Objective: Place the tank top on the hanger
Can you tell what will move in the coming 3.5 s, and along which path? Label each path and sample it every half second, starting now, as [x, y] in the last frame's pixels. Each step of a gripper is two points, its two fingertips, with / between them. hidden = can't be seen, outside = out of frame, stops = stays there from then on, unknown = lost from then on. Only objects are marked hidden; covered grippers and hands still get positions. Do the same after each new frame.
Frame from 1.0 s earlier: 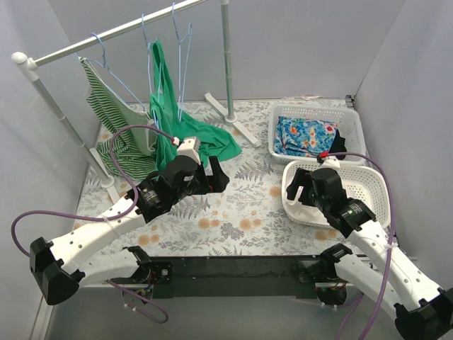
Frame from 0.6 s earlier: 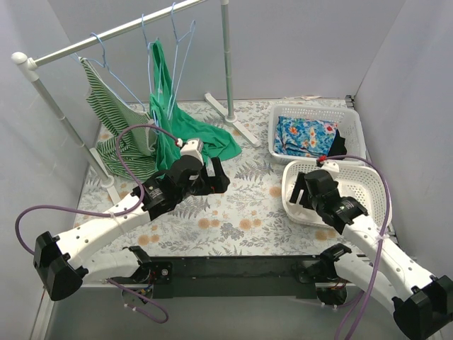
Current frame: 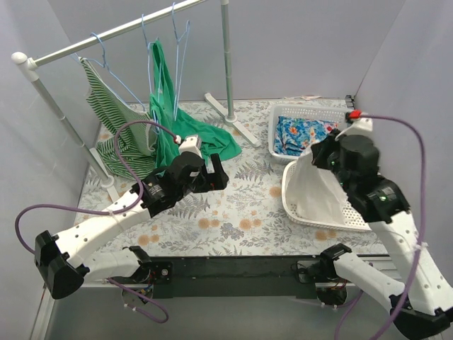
white tank top: [319, 186] [276, 136] [234, 190] [229, 193] [229, 193] [228, 190] [225, 183] [223, 176]
robot's left gripper: [202, 179]/[227, 177] [191, 159]/[218, 154] [187, 174]/[214, 170] [189, 205]/[213, 201] [189, 220]/[205, 215] [199, 217]/[210, 214] [206, 190]/[207, 190] [183, 141]/[184, 141]
robot's right gripper: [314, 144]/[314, 144] [284, 78]/[284, 78] [242, 156]/[248, 155] [255, 200]/[264, 199] [245, 225]/[254, 221] [244, 222]/[254, 218] [248, 214]/[248, 214] [258, 153]/[258, 153]

